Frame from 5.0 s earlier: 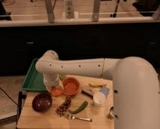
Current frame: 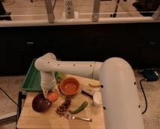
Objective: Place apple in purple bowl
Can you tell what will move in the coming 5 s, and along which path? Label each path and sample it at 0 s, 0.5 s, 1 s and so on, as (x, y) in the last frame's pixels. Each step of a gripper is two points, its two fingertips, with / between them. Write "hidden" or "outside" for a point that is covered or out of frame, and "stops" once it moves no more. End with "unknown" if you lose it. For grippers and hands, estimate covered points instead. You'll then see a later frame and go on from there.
red apple: (52, 97) (53, 96) (54, 96) (55, 96) (55, 96) (55, 96) (53, 96) (50, 96) (46, 96) (44, 97) (42, 98)
robot's right gripper: (49, 98)/(47, 98) (49, 98)/(48, 98) (50, 98)/(49, 98) (51, 98)/(49, 98) (53, 97)/(49, 98) (54, 97)/(49, 99) (49, 97)/(48, 97) (45, 97)/(44, 97) (42, 97)/(41, 98) (39, 98)/(38, 99) (39, 99)/(36, 99)

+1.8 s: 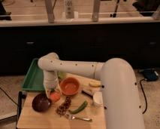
red apple: (55, 96) (56, 96) (54, 96) (51, 96) (47, 96) (45, 97) (43, 97) (41, 98) (40, 99) (41, 99) (42, 100)
robot's right gripper: (52, 97)/(48, 98) (54, 97)/(49, 99) (51, 97)/(50, 98) (46, 97)/(45, 97) (43, 97)/(42, 97) (41, 98)/(39, 98) (39, 98)/(38, 99) (42, 98)/(33, 101) (46, 96)/(27, 102) stops

